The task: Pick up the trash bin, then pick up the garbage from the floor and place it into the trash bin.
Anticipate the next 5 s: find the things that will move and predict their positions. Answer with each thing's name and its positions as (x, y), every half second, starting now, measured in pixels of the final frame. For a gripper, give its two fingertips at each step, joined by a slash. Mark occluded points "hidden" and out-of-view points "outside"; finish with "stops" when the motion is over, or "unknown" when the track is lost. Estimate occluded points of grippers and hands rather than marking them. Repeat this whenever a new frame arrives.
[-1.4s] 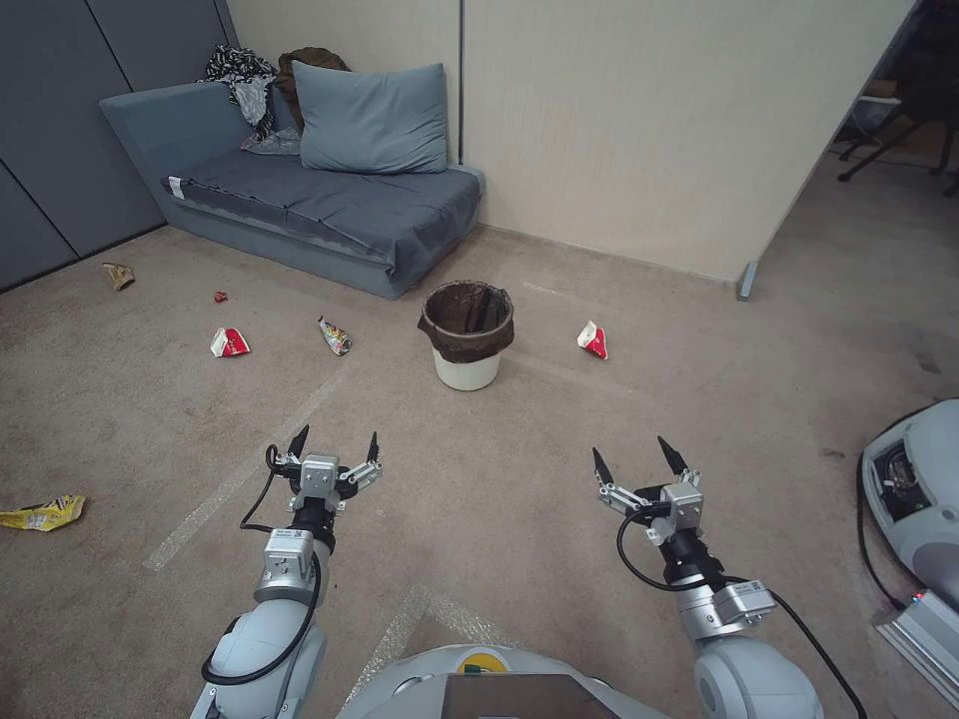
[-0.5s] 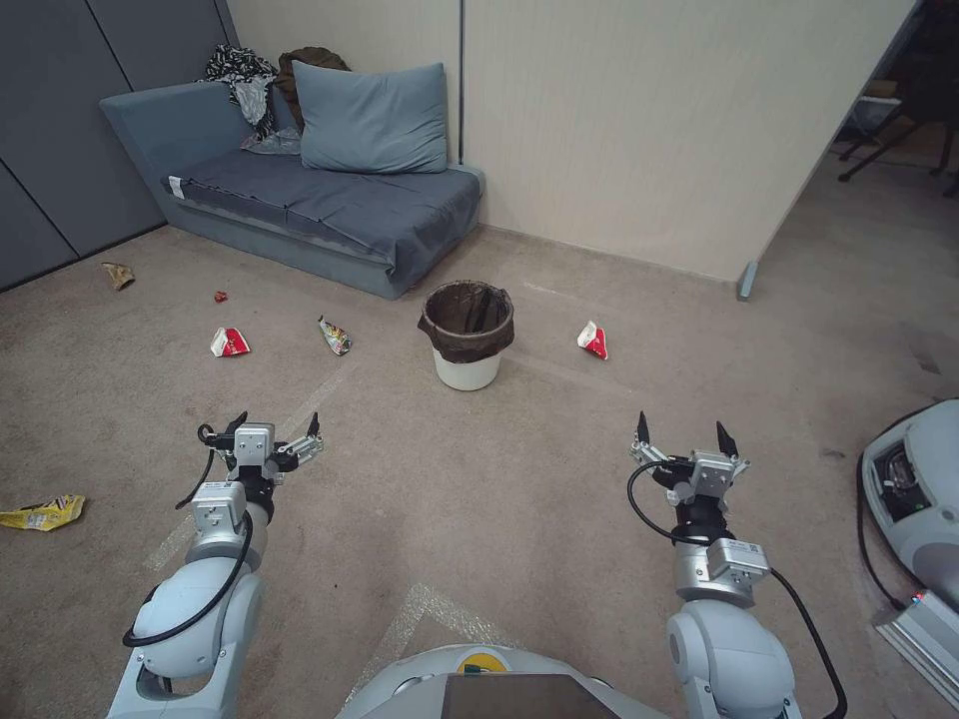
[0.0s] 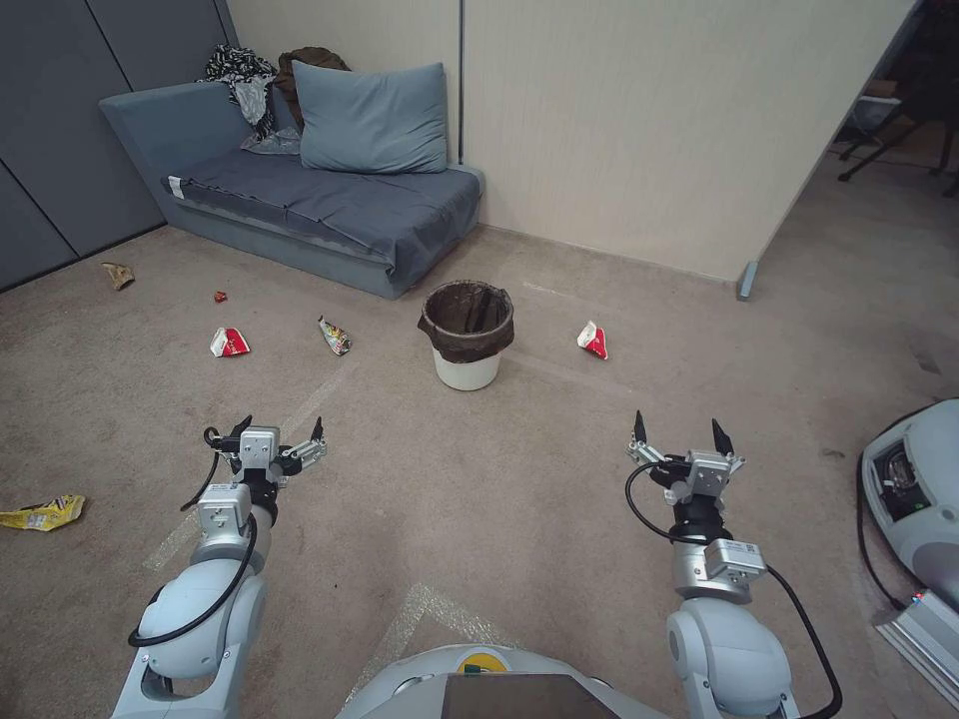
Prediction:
white trash bin with dark liner: (466, 334) (467, 353) (467, 371) (468, 393) (469, 424) (470, 455) stops
crushed red and white paper cup: (593, 340) (600, 357) (606, 373) (613, 392) (624, 419) (635, 447) stops
robot's left gripper: (252, 414)/(321, 415) (254, 416)/(323, 416) (257, 416)/(325, 417) (267, 415)/(334, 417) (271, 415)/(337, 418) (276, 416)/(342, 420) (298, 417)/(361, 418) (305, 415)/(362, 404) (344, 423)/(387, 406) (359, 433)/(400, 417) (375, 422)/(414, 408)
robot's right gripper: (713, 422)/(640, 413) (710, 422)/(638, 413) (710, 423)/(638, 414) (708, 423)/(636, 415) (705, 421)/(634, 413) (704, 416)/(632, 409) (705, 412)/(631, 406) (703, 398)/(628, 396) (694, 402)/(619, 402) (689, 407)/(616, 407) (688, 412)/(615, 412)

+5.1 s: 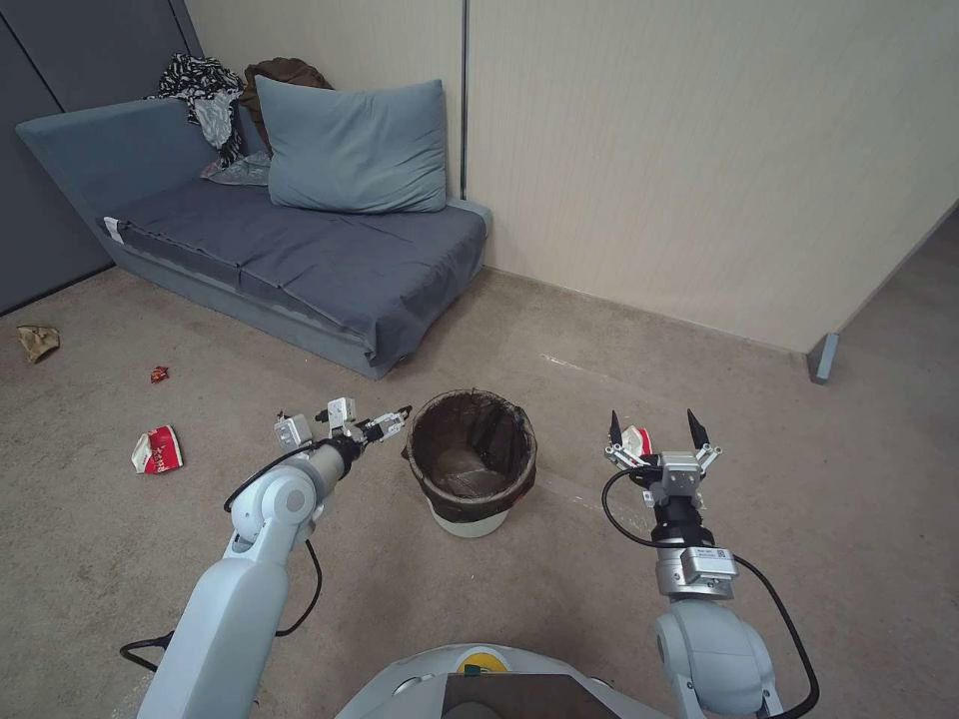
robot's left gripper: (375, 416)/(414, 402) (383, 417)/(422, 404) (397, 434)/(436, 422) (409, 449)/(448, 440) (414, 454)/(452, 445) (429, 464)/(454, 460) (437, 477)/(444, 476) (439, 480)/(441, 480) (441, 485)/(443, 485) (413, 450)/(414, 450) (403, 417)/(404, 417)
robot's right gripper: (687, 413)/(615, 413) (687, 411)/(615, 411) (687, 410)/(614, 410) (685, 410)/(612, 410) (684, 410)/(611, 411) (683, 408)/(609, 410) (683, 407)/(610, 408) (683, 406)/(609, 407) (681, 406)/(608, 407) (672, 399)/(602, 398) (674, 397)/(603, 396)

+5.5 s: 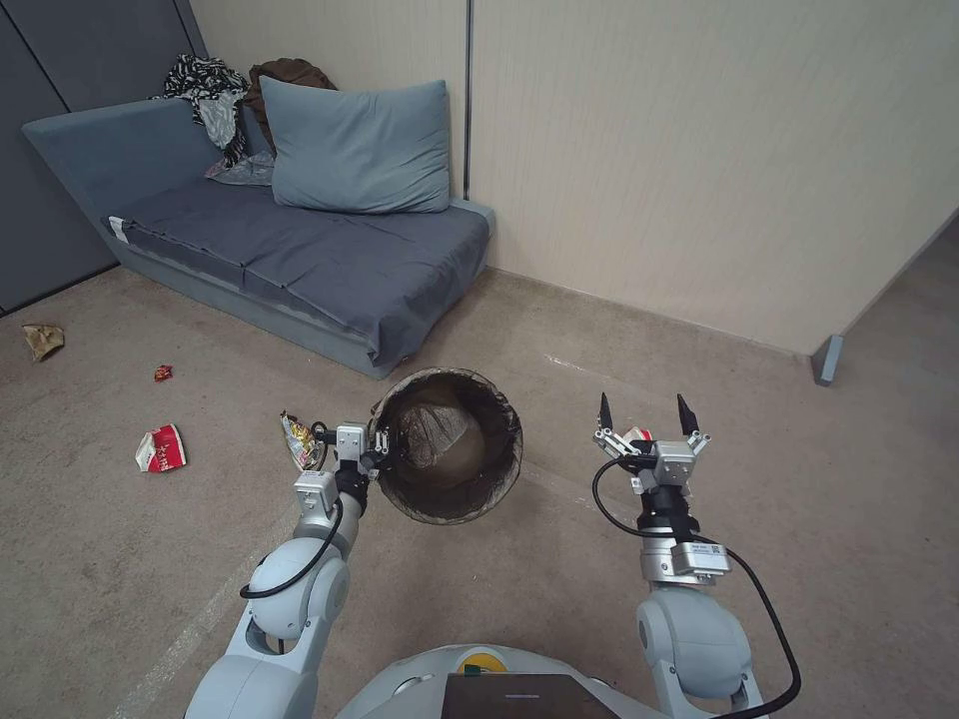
white trash bin with dark liner: (448, 445) (442, 448) (444, 451) (443, 449) (442, 447) (439, 445) (437, 445) (436, 444) (426, 439) (415, 431) (410, 427)
crushed red and white paper cup: (638, 452) (638, 452) (619, 445) (585, 435) (552, 424) (532, 418) (533, 421) (536, 435) stops
robot's left gripper: (390, 410)/(391, 410) (385, 413)/(387, 413) (388, 415)/(389, 415) (389, 415)/(390, 416) (389, 413)/(390, 413) (382, 410)/(384, 411) (380, 411)/(382, 411) (381, 411)/(382, 411) (379, 411)/(380, 411) (350, 393)/(351, 393) (353, 398)/(354, 398)
robot's right gripper: (677, 397)/(605, 395) (676, 398)/(604, 396) (676, 398)/(605, 395) (677, 398)/(605, 396) (676, 399)/(604, 397) (675, 399)/(604, 397) (674, 399)/(603, 398) (673, 399)/(602, 398) (667, 395)/(595, 397) (655, 383)/(586, 391) (626, 400)/(567, 408)

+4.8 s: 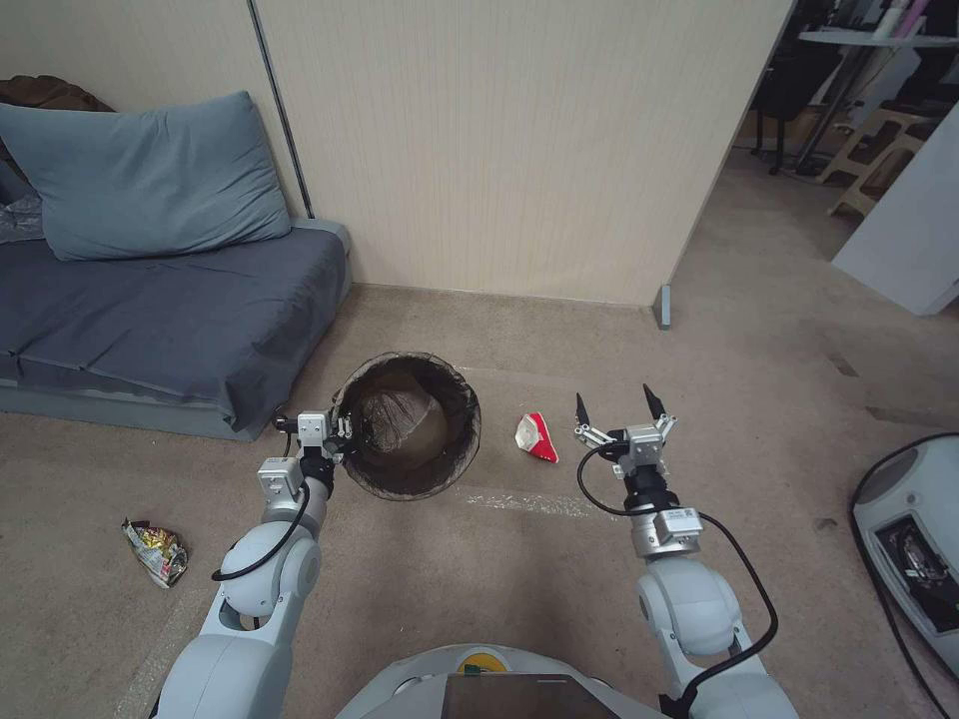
robot's left gripper: (350, 397)/(352, 397) (359, 400)/(360, 400) (361, 401)/(363, 401) (365, 408)/(366, 408) (362, 407)/(363, 407) (360, 407)/(362, 407) (360, 406)/(362, 406) (364, 404)/(365, 404) stops
robot's right gripper: (640, 388)/(577, 396) (591, 417)/(540, 424) (544, 404)/(499, 412) (523, 408)/(481, 415) (528, 404)/(486, 411) (538, 398)/(496, 406) (546, 394)/(504, 403) (549, 397)/(508, 406) (550, 401)/(509, 410) (555, 412)/(514, 419) (559, 410)/(519, 417)

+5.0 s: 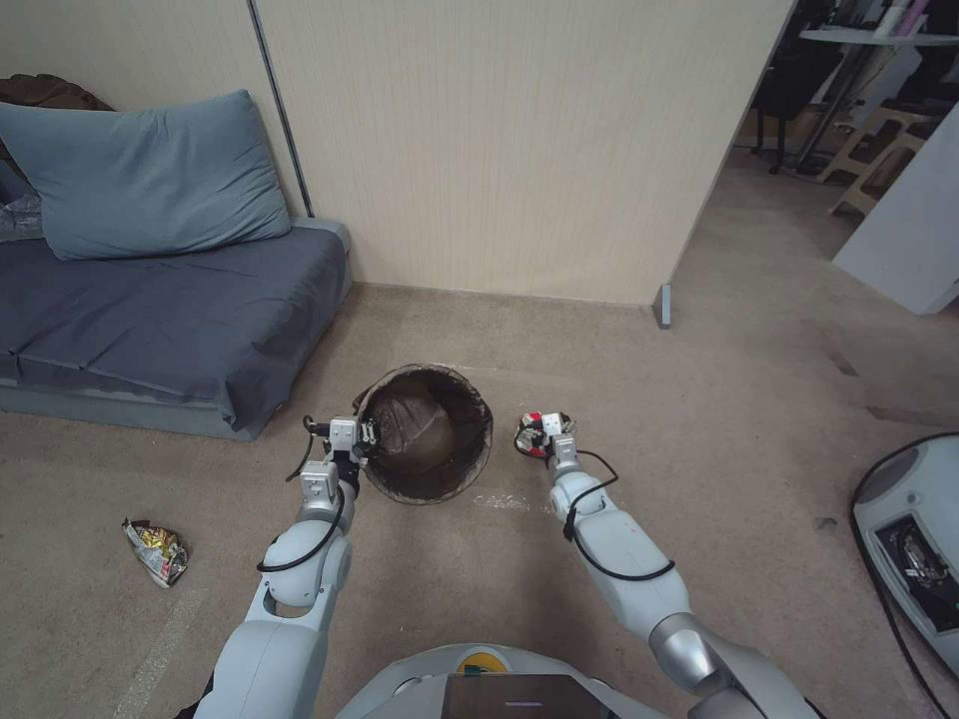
white trash bin with dark liner: (424, 433) (429, 434) (433, 434) (435, 436) (436, 436) (434, 436) (432, 437) (431, 436) (435, 436) (443, 435) (448, 434)
crushed red and white paper cup: (536, 437) (536, 437) (536, 437) (536, 437) (538, 434) (539, 423) (540, 412) (533, 374) (485, 348) (446, 360) (432, 384)
robot's left gripper: (370, 401)/(372, 401) (375, 402)/(376, 402) (380, 403)/(381, 403) (382, 403)/(383, 403) (383, 403)/(384, 403) (383, 403)/(384, 403) (380, 407)/(381, 407) (379, 409)/(381, 409) (383, 408)/(385, 408) (391, 409)/(392, 409) (395, 406)/(397, 405)
robot's right gripper: (559, 410)/(519, 417) (556, 407)/(517, 413) (554, 417)/(515, 422) (550, 427)/(516, 431) (540, 429)/(527, 430) (534, 429)/(534, 429) (535, 421)/(535, 421) (530, 376)/(529, 376) (481, 340)/(481, 340) (424, 372)/(423, 372) (420, 388)/(419, 388)

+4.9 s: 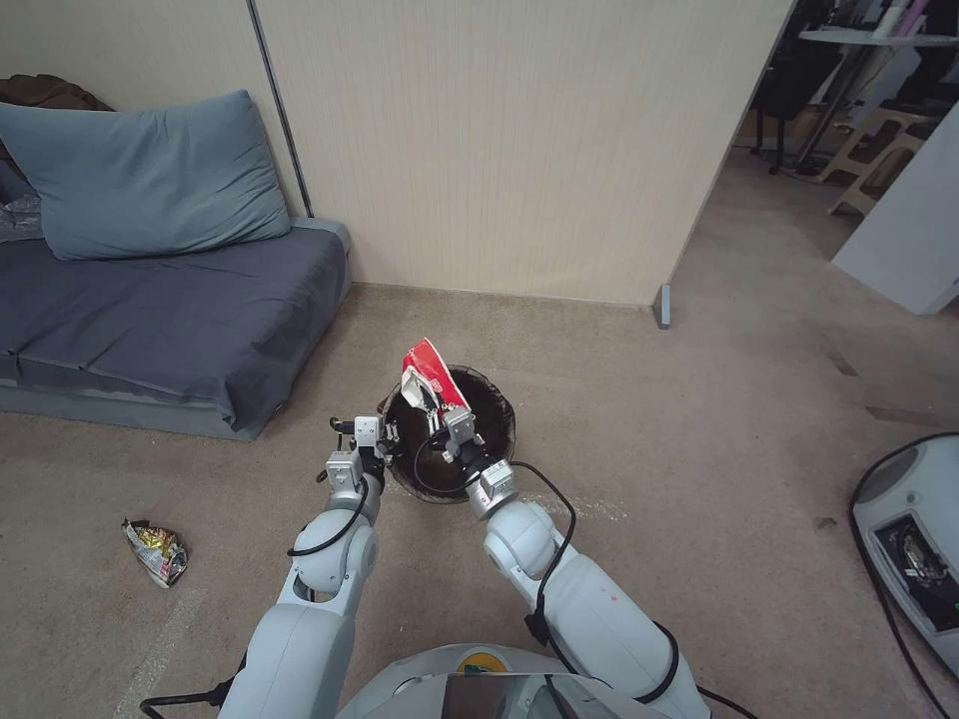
white trash bin with dark liner: (448, 434) (448, 433) (447, 431) (447, 430) (441, 433) (429, 432) (417, 428) stops
crushed red and white paper cup: (432, 380) (434, 397) (437, 414) (439, 431) (438, 436) (424, 435) (412, 428) stops
robot's left gripper: (395, 406)/(397, 406) (394, 404)/(395, 404) (394, 402)/(396, 402) (394, 402)/(396, 402) (393, 405)/(394, 405) (373, 404)/(375, 404) (366, 400)/(368, 400) stops
robot's right gripper: (420, 384)/(419, 384) (421, 403)/(421, 403) (432, 404)/(413, 413) (445, 401)/(403, 423) (455, 386)/(403, 410) (565, 356)/(507, 366) (644, 383)/(581, 380) (643, 392)/(582, 389) (640, 389)/(580, 385) (637, 385)/(577, 380) (634, 384)/(575, 379)

